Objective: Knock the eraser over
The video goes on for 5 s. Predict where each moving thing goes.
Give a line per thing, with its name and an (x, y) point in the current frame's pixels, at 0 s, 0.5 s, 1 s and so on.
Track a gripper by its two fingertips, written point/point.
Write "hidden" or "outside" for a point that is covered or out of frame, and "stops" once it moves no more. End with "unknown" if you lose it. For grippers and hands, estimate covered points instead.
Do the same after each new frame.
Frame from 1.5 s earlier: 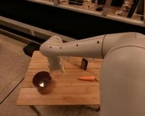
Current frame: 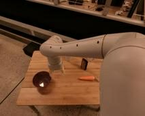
robot gripper: (51, 76)/(64, 74) (51, 76)/(64, 74) (53, 76)/(66, 73) (59, 70)/(71, 69) (66, 65)/(77, 64) (68, 64)/(79, 63) (69, 64)/(80, 63) stops

